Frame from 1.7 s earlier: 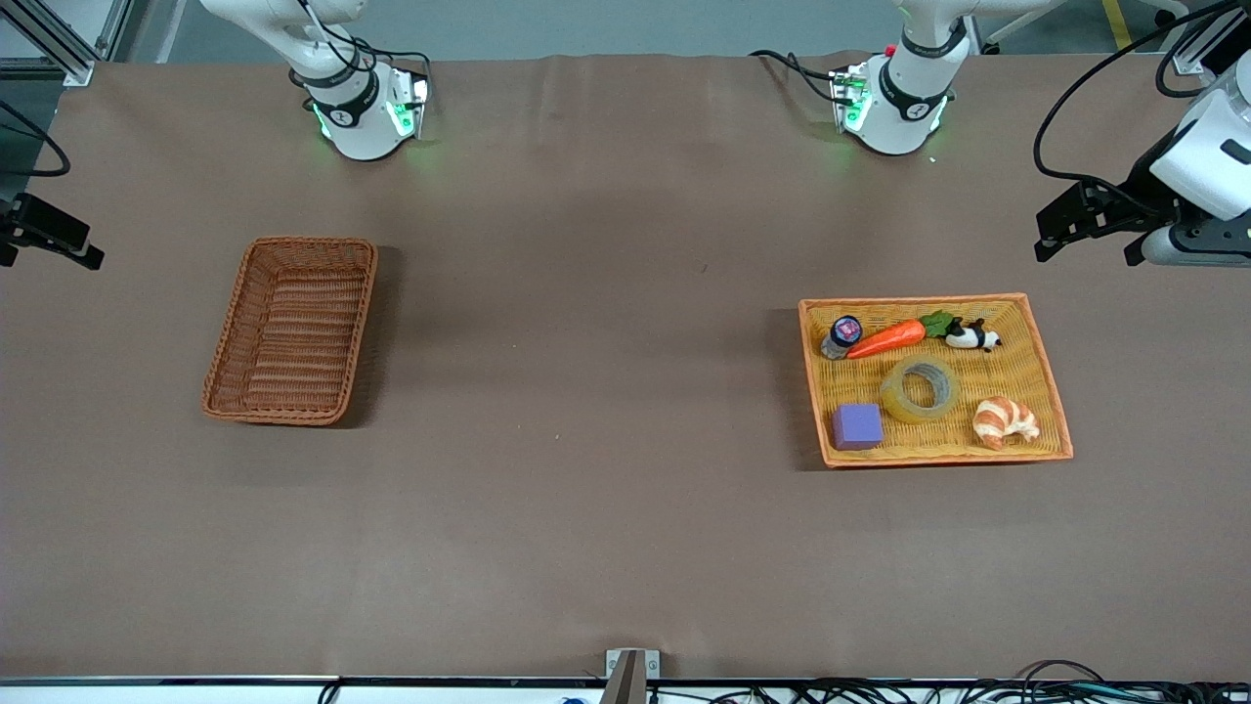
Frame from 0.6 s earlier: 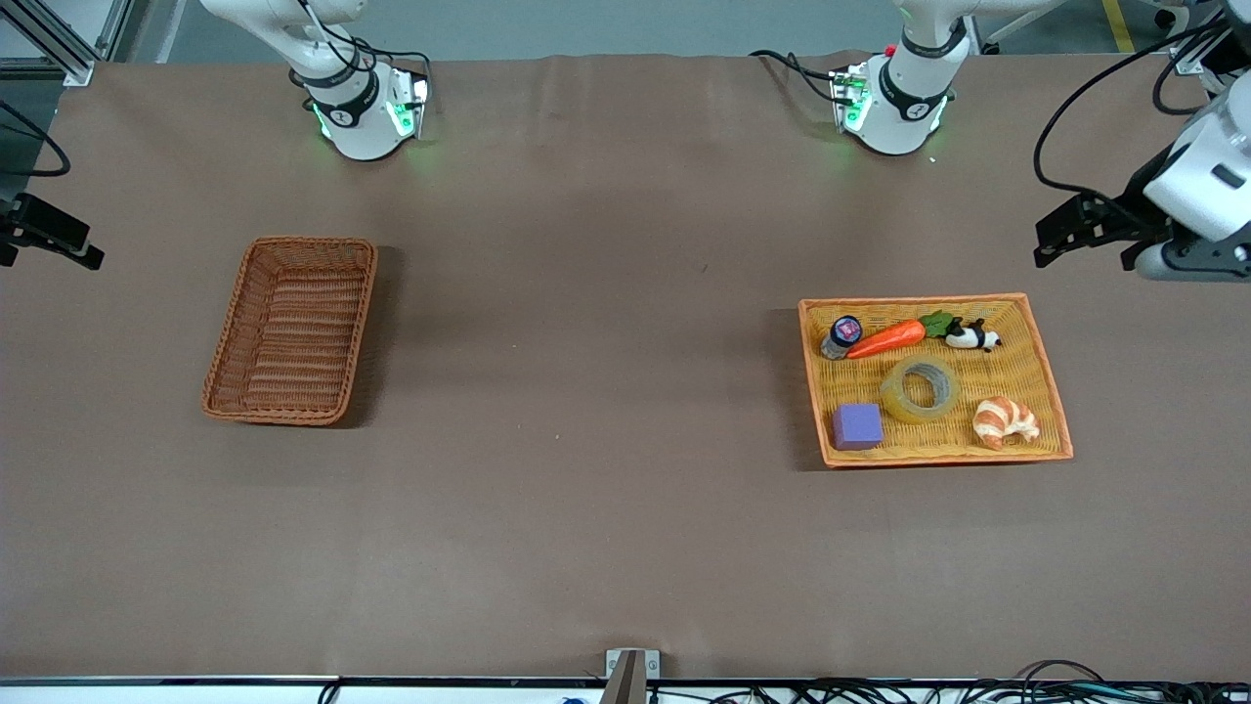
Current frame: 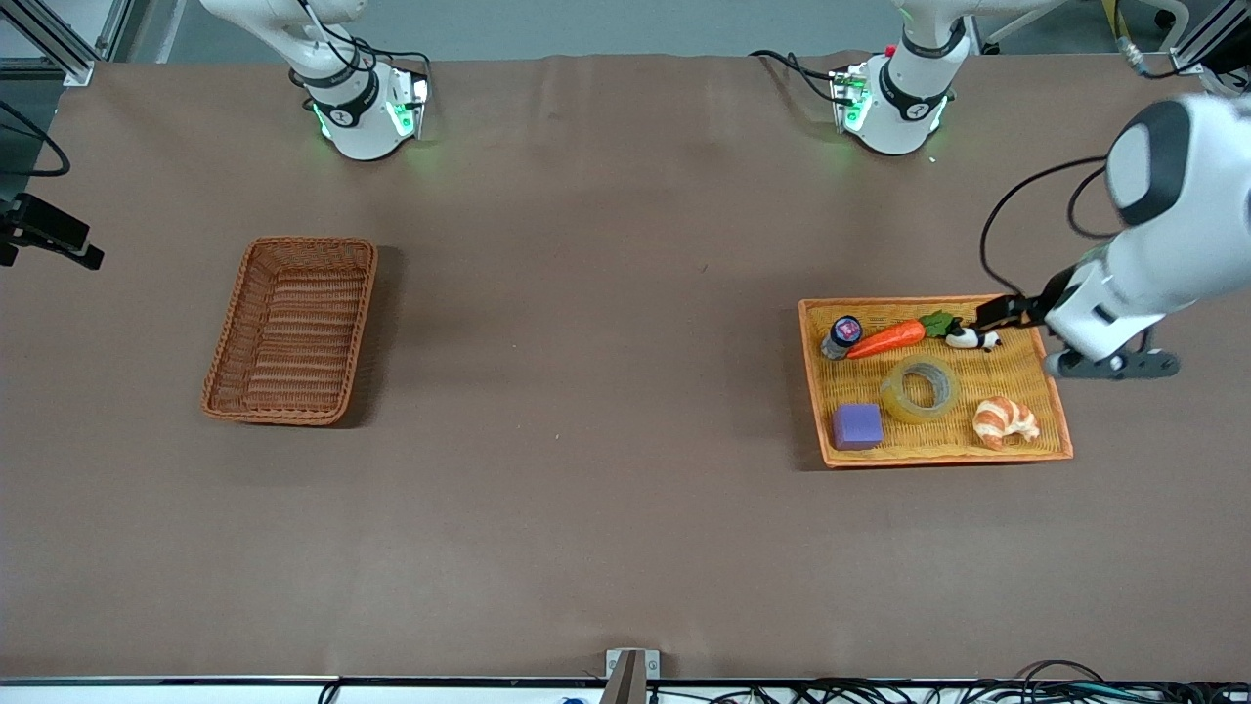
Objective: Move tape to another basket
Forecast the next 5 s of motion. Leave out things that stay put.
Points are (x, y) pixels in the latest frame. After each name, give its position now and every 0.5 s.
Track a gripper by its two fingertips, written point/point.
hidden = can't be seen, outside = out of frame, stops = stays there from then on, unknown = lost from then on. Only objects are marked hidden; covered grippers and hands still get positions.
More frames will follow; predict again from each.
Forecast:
yellowish tape roll: (919, 389) (919, 389) (919, 389) (921, 385) (924, 381) (845, 376) (711, 371) (577, 366) (566, 366) (557, 367) (548, 368)
robot's left gripper: (981, 329)/(1046, 329) (945, 375)/(1001, 373) (923, 384)/(973, 382) (931, 386)/(954, 385) (952, 386)/(964, 385) (857, 365)/(871, 365) (703, 363)/(716, 362) (599, 357)/(611, 357) (552, 361)/(578, 363) (599, 355)/(658, 352) (767, 390)/(835, 379)
robot's right gripper: (16, 259)/(96, 262) (17, 258)/(97, 262) (17, 258)/(97, 262) (18, 258)/(98, 262) (18, 258)/(98, 262) (17, 258)/(96, 262) (18, 258)/(96, 262) (19, 258)/(97, 262) (21, 259)/(99, 262) (43, 269)/(119, 270) (232, 346)/(301, 341)

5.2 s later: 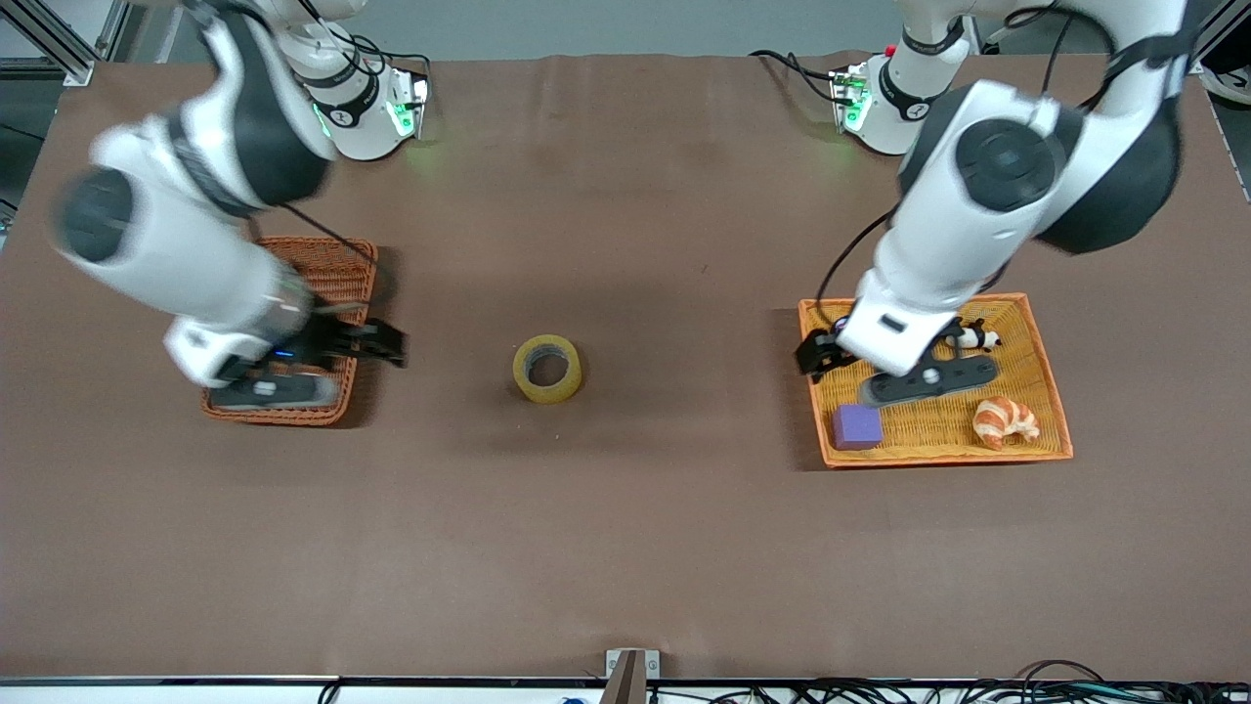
yellowish tape roll: (547, 368) (547, 368) (547, 368) (547, 368) (547, 368) (467, 370) (341, 360) (272, 334) (285, 325) (296, 326) (298, 327)
robot's left gripper: (817, 374)/(886, 362) (930, 330)/(1003, 317) (1008, 288)/(1084, 287) (1016, 280)/(1096, 278) stops
robot's right gripper: (339, 365)/(403, 361) (476, 375)/(531, 367) (501, 375)/(551, 365) (503, 374)/(550, 363) (515, 376)/(534, 373) (480, 380)/(492, 380) (297, 364)/(312, 364) (222, 338)/(235, 337) (261, 331)/(273, 330) (263, 336)/(287, 332) (176, 349)/(234, 347)

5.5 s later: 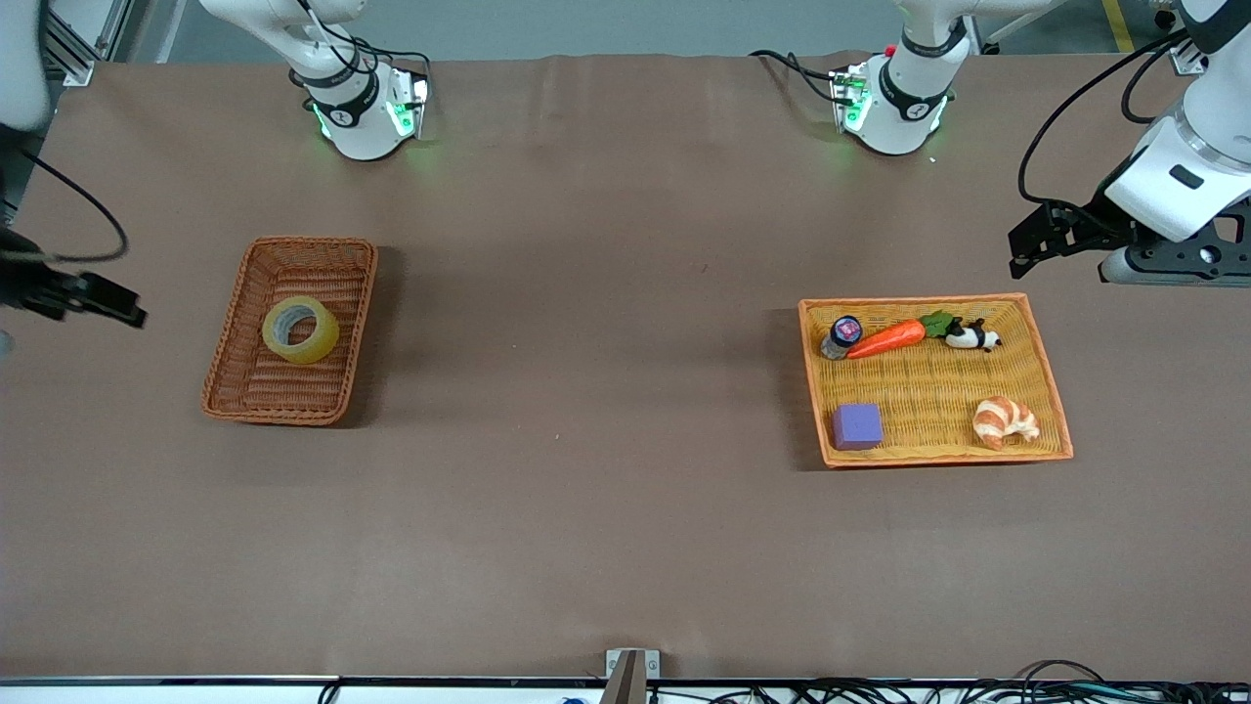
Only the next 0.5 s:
robot's right gripper: (71, 316)/(143, 323) (3, 242)/(86, 250)

